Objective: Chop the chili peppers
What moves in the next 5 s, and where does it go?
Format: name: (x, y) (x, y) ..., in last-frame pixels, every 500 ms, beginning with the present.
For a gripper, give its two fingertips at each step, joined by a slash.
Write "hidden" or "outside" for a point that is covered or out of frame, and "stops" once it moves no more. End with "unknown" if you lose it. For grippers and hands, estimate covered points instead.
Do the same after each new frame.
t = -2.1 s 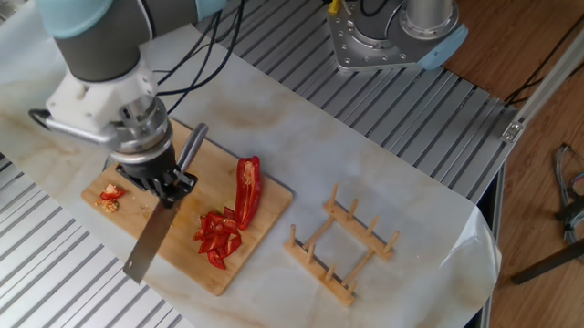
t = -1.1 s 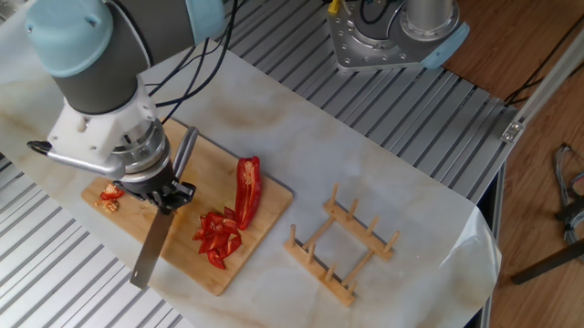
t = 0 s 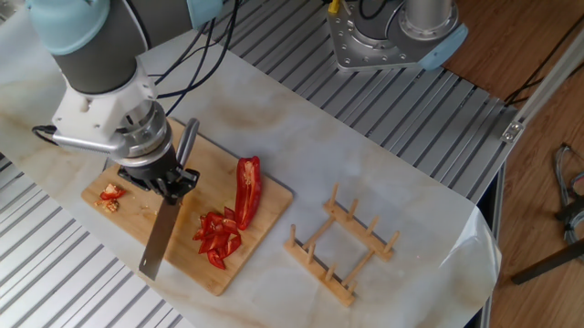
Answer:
gripper: (175, 201)/(175, 201) (176, 199)/(176, 199) (176, 197)/(176, 197) (178, 193)/(178, 193) (179, 190)/(178, 190) (179, 190)/(178, 190) (182, 191)/(177, 190) (186, 192)/(177, 190) (184, 193)/(176, 191) (181, 194)/(177, 193) (178, 192)/(177, 192)

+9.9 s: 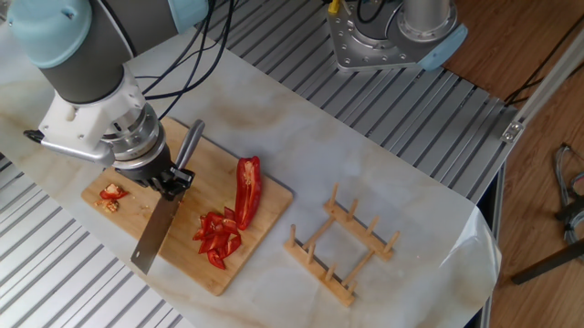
steel knife: (167, 201) (166, 201) (165, 201) (164, 201) (163, 200) (162, 199) (161, 198) (159, 198) stops
gripper: (173, 197)/(173, 196) (172, 196)/(171, 195) (170, 195)/(170, 195) (169, 195)/(168, 194) (168, 194)/(167, 194) (166, 193)/(165, 192) (164, 192)/(163, 192) (164, 192)/(164, 192) (164, 192)/(163, 192) stops

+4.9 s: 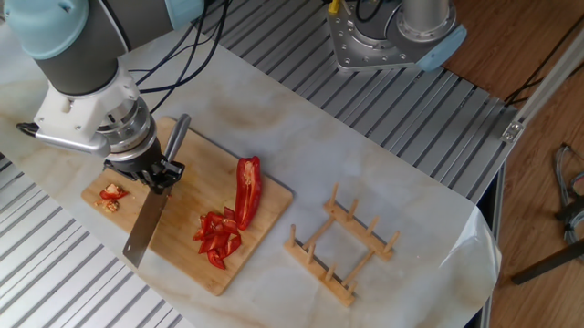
steel knife: (156, 195) (155, 193) (154, 193) (153, 193) (151, 192) (148, 190) (145, 189) (143, 187) (141, 187) (139, 186) (136, 185)
gripper: (162, 189)/(161, 189) (160, 188)/(159, 187) (159, 187)/(158, 187) (157, 186)/(157, 186) (156, 186)/(156, 186) (153, 185)/(153, 184) (151, 183)/(150, 183) (149, 182)/(148, 182) (146, 182)/(145, 182) (144, 182)/(143, 181) (141, 181)/(140, 181)

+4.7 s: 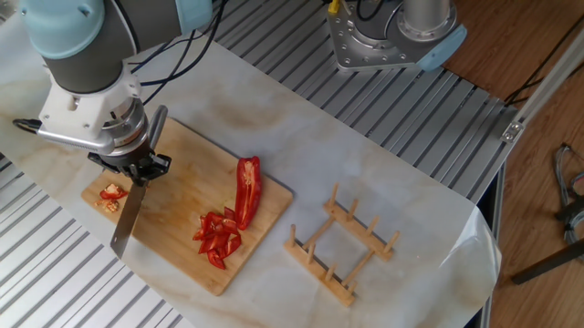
steel knife: (138, 186) (135, 185) (132, 184) (130, 183) (129, 181) (130, 176) (130, 175) (136, 181) (144, 182) (145, 171) (142, 173)
gripper: (143, 181)/(142, 181) (140, 181)/(139, 181) (137, 180)/(137, 180) (135, 179)/(134, 178) (133, 177)/(132, 177) (135, 174)/(134, 174) (134, 172)/(133, 172) (142, 178)/(141, 178) (147, 180)/(146, 180) (151, 172)/(150, 172) (147, 169)/(146, 169)

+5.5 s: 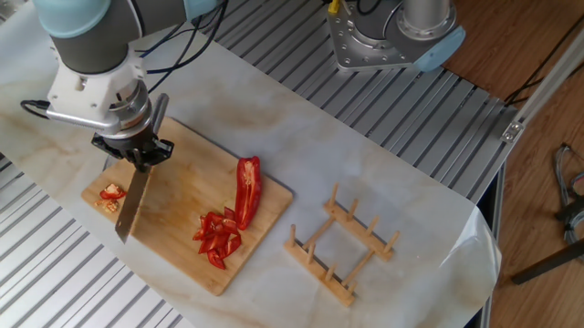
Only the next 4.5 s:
steel knife: (141, 171) (150, 174) (169, 178) (184, 177) (194, 174) (235, 177) (248, 167) (255, 163) (251, 166) (239, 166)
long red chili pepper half: (247, 190) (247, 190) (247, 190) (247, 190) (247, 190) (247, 190) (247, 190) (247, 190) (242, 192) (232, 194)
gripper: (145, 168)/(145, 168) (153, 169)/(152, 169) (175, 172)/(175, 172) (188, 174)/(188, 174) (193, 170)/(193, 170) (233, 171)/(232, 171) (251, 162)/(250, 162) (259, 159)/(258, 159) (253, 165)/(252, 165) (229, 163)/(229, 163)

